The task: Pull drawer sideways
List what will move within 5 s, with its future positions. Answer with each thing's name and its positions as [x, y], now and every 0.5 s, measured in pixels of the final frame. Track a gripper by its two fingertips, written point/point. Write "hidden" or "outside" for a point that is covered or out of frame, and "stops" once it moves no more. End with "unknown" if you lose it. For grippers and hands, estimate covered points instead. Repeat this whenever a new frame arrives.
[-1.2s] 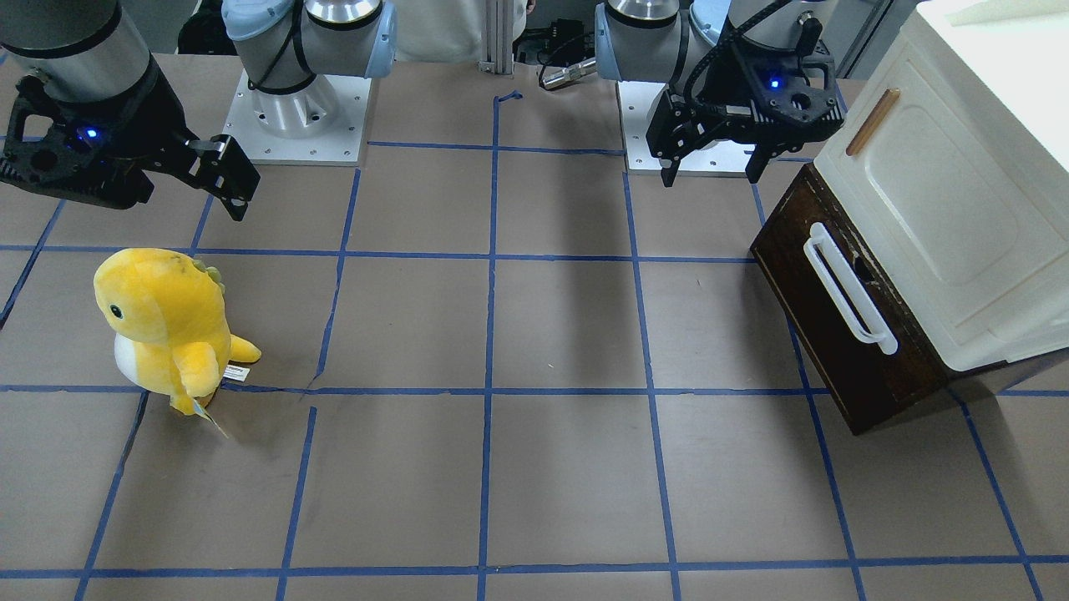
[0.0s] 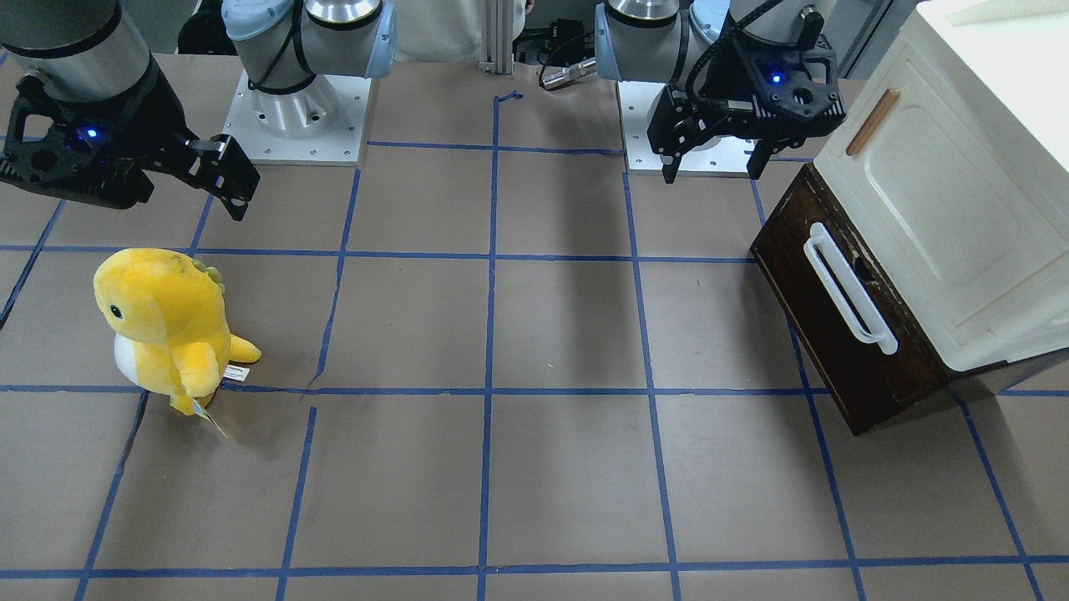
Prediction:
robot's left gripper: [748, 176]/[670, 180] [748, 176]/[671, 181] [748, 176]/[671, 180] [748, 176]/[671, 181] [737, 206]/[664, 213] [715, 250]/[646, 266] [738, 276]/[672, 297] [792, 278]/[733, 297] [835, 282]/[781, 298] [856, 282]/[803, 296] [853, 283]/[830, 288]

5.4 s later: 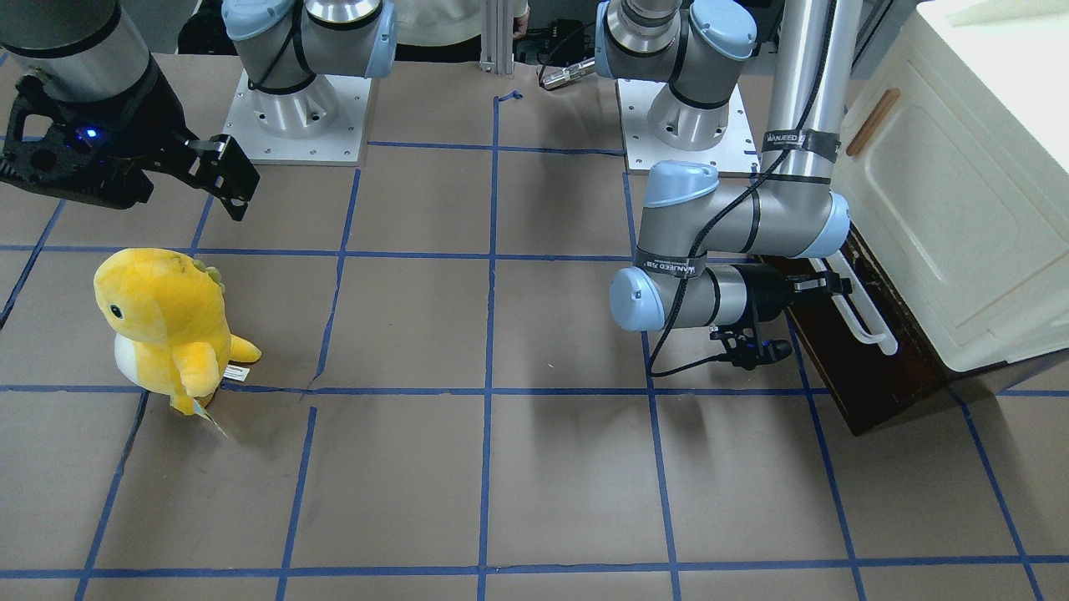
dark brown drawer with white handle: [899, 282] [898, 283] [897, 284] [891, 285] [880, 289] [869, 292] [864, 293] [859, 293] [853, 295] [846, 297] [839, 298]
robot's left gripper: [850, 285]/[834, 289] [851, 287]/[837, 290] [850, 289]/[836, 292] [838, 291]/[825, 294] [826, 294]/[813, 297] [814, 295]/[801, 298] [807, 296]/[794, 299] [804, 297]/[792, 300] [800, 299]/[788, 301] [794, 301]/[782, 304] [782, 307]/[770, 310]

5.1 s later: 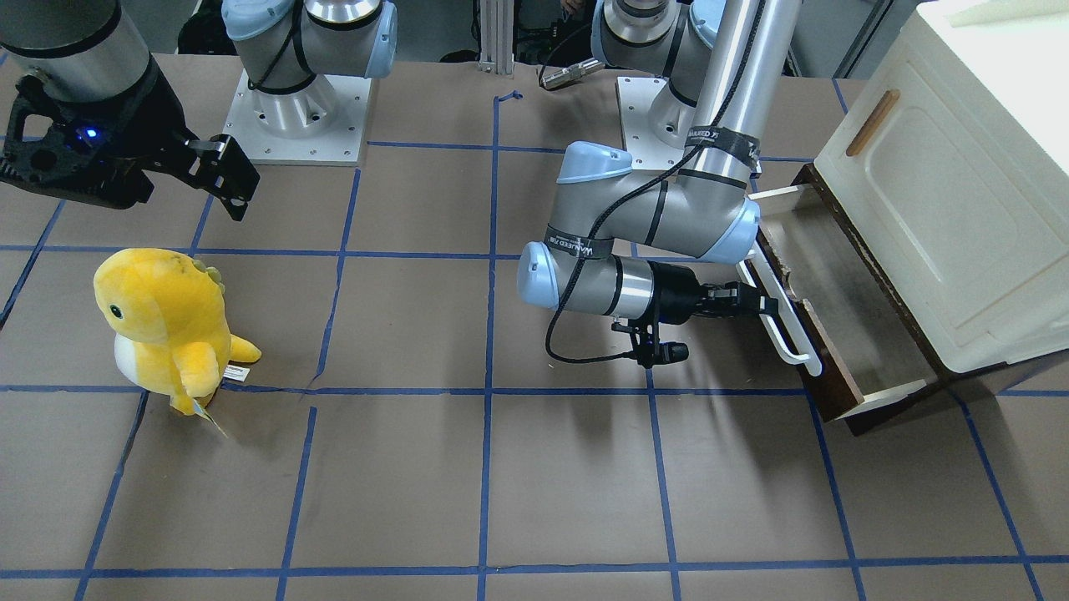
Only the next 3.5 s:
robot's left gripper: [779, 308]/[767, 310] [775, 308]/[762, 310] [768, 296]/[726, 307] [725, 264]/[665, 281] [705, 203]/[630, 220] [708, 164]/[630, 171] [739, 178]/[660, 175] [744, 179]/[664, 175]

